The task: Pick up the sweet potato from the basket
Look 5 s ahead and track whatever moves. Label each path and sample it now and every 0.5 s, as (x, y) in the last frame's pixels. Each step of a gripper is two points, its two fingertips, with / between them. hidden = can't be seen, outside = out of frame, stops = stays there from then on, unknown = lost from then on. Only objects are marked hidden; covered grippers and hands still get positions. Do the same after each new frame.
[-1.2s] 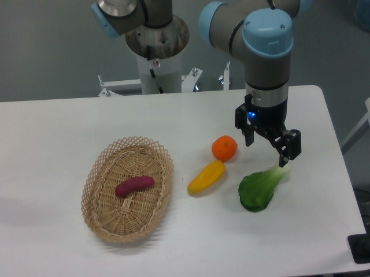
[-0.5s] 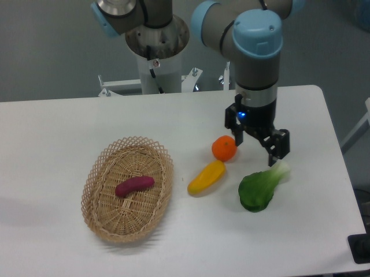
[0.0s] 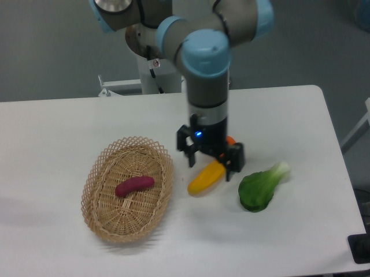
purple sweet potato: (134, 186) (134, 186) (134, 186) (134, 186) (134, 186) (135, 187) (145, 191) (181, 194) (235, 189) (273, 177) (283, 175)
gripper: (228, 177)/(193, 165) (181, 190)/(154, 173) (155, 196)/(137, 173) (139, 194)/(124, 170) (136, 196)/(122, 174) (132, 192)/(127, 185) (133, 194)/(128, 186) (174, 206)/(166, 199) (233, 197)/(224, 190) (278, 182)/(268, 175) (282, 183)/(272, 176)

